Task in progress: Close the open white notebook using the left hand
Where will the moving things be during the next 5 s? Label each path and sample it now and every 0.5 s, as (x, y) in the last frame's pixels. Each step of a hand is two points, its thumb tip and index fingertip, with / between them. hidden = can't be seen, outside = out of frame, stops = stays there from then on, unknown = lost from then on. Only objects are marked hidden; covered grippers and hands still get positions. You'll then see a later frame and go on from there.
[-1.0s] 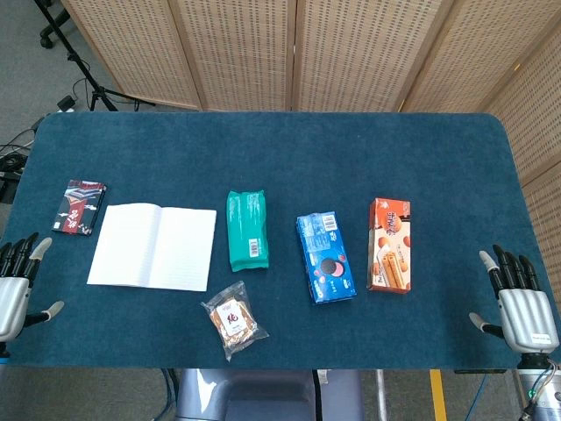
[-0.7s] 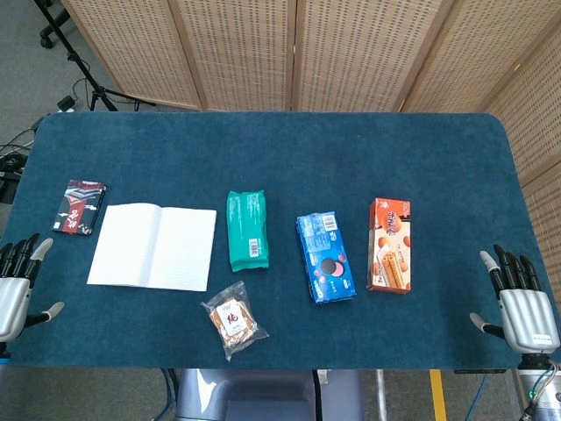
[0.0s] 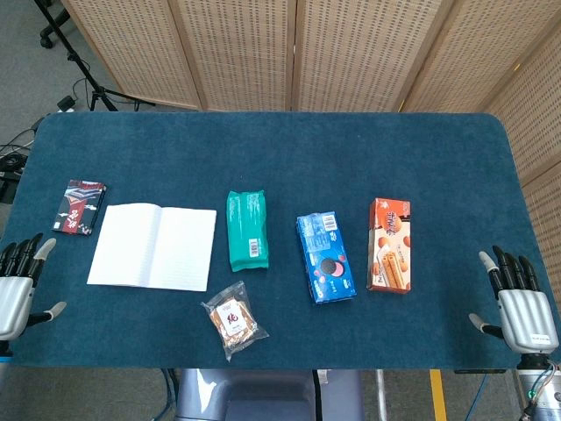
white notebook: (153, 246) (153, 246) (153, 246) (153, 246) (153, 246) (153, 246) (153, 246) (153, 246) (158, 243) (160, 236) (170, 232)
left hand: (64, 303)/(53, 240) (77, 303)/(73, 241) (89, 297)/(96, 239) (103, 293)/(114, 238) (108, 292)/(121, 237) (109, 291)/(123, 236) (112, 288)/(125, 235) (114, 288)/(128, 235) (117, 281)/(132, 235) (121, 273)/(137, 232) (130, 268)/(146, 227)

